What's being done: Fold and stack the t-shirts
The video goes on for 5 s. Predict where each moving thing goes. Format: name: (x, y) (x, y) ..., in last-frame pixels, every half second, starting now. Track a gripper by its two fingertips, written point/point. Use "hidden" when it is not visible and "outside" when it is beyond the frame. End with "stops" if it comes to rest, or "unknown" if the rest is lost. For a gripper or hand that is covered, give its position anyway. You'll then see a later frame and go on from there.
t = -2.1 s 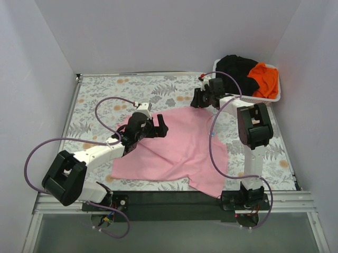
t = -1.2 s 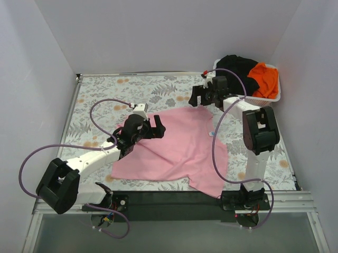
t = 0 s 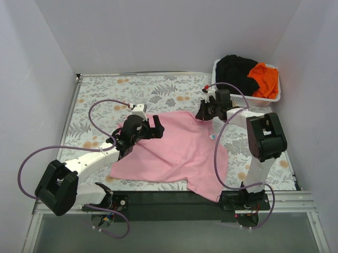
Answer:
robot's right gripper: (196, 116)/(197, 116) (197, 122)/(198, 121) (192, 146)/(193, 145) (184, 129)/(198, 122) (177, 132)/(188, 123) (172, 129)/(181, 119) (173, 129)/(179, 122) (175, 119)/(176, 118) (174, 87)/(179, 82) (182, 100)/(196, 93) (189, 107)/(190, 107)

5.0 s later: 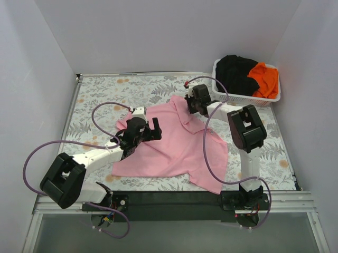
pink t-shirt: (173, 145) (174, 144) (174, 144) (174, 144) (174, 144) (174, 144) (174, 144) (175, 142) (177, 139) stops
robot's left gripper: (143, 132)/(161, 131) (143, 132)/(161, 131) (143, 131)/(161, 131) (143, 132)/(161, 131) (141, 131)/(159, 131) (141, 132)/(159, 131) (140, 132)/(158, 131) (139, 132)/(157, 131) (138, 132)/(157, 131) (134, 131)/(153, 129) (114, 126)/(131, 118)
robot's right gripper: (188, 108)/(189, 108) (192, 103)/(193, 103) (196, 91)/(197, 91) (194, 91)/(206, 88) (193, 99)/(202, 98) (193, 104)/(201, 104) (194, 102)/(200, 102) (197, 100)/(198, 100) (199, 86)/(201, 86) (191, 88)/(204, 88) (178, 93)/(191, 89)

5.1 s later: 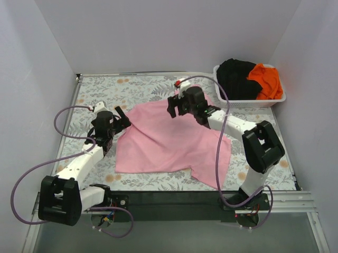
robot's left gripper: (111, 127)/(128, 118) (102, 131)/(116, 119) (102, 132)/(116, 119) (101, 132)/(115, 119) (101, 132)/(115, 119) (101, 132)/(115, 119) (104, 131)/(118, 118) (105, 131)/(119, 119) (105, 132)/(118, 120) (107, 140)/(117, 132) (110, 136)/(117, 131)
robot's right gripper: (168, 109)/(180, 103) (138, 163)/(145, 151) (121, 173)/(126, 159) (118, 181)/(121, 170) (115, 178)/(117, 167) (117, 169)/(118, 167) (131, 157)/(131, 156) (143, 169)/(144, 167) (156, 168)/(156, 166) (159, 168)/(159, 166) (158, 171)/(159, 169)

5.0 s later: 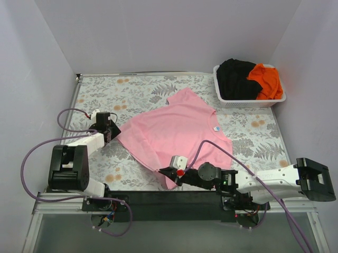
pink t-shirt: (181, 140) (181, 140) (172, 138) (163, 137) (163, 137) (164, 136) (167, 133) (171, 129) stops
robot's left gripper: (110, 136)/(117, 131) (112, 132)/(114, 131) (106, 112)/(108, 111) (102, 107)/(104, 106) (104, 104)/(105, 103) (106, 103)/(107, 102) (111, 100)/(113, 99) (117, 97)/(118, 96) (114, 96)/(124, 90) (99, 89)/(115, 80) (106, 129)/(121, 118)
robot's right gripper: (158, 171)/(159, 169) (157, 173)/(157, 171) (125, 177)/(126, 175) (119, 180)/(124, 157) (161, 119)/(172, 110) (184, 104)/(185, 103) (189, 108)/(191, 108) (198, 105)/(199, 105) (195, 104)/(197, 103) (190, 89)/(207, 83) (193, 132)/(212, 127)

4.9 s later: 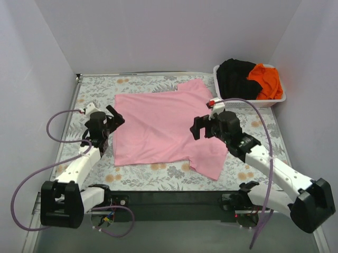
robot's left gripper: (106, 126)/(121, 115) (107, 142)/(122, 129) (113, 148)/(128, 136) (113, 149)/(128, 137) stops
robot's right gripper: (191, 128)/(209, 122) (209, 147)/(229, 148) (209, 158)/(227, 160) (206, 161)/(218, 163) (212, 167)/(222, 169) (211, 171)/(216, 172) (212, 172)/(218, 173) (210, 179)/(215, 179) (212, 177)/(214, 177) (207, 151)/(209, 151) (216, 130)/(218, 130)

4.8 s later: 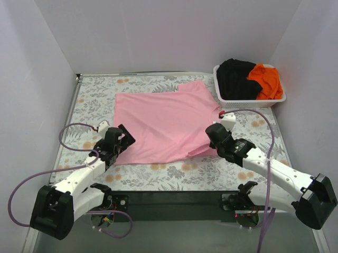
pink t-shirt: (171, 125) (169, 122) (168, 121) (168, 121) (168, 121) (168, 120) (169, 118) (170, 116) stops
robot's left gripper: (116, 148)/(132, 137) (113, 153)/(127, 140) (114, 160)/(126, 148) (119, 165)/(128, 157) (123, 162)/(124, 161) (124, 155)/(125, 154) (120, 142)/(122, 141) (117, 130)/(118, 129) (117, 124)/(118, 123) (118, 119)/(119, 118) (113, 121)/(121, 114)
robot's right gripper: (214, 138)/(216, 138) (216, 121)/(218, 121) (211, 114)/(213, 115) (209, 112)/(211, 113) (211, 112)/(213, 112) (212, 109)/(213, 109) (212, 101)/(213, 102) (210, 104)/(212, 104) (212, 104)/(214, 104) (213, 106)/(214, 106) (211, 104)/(215, 104)

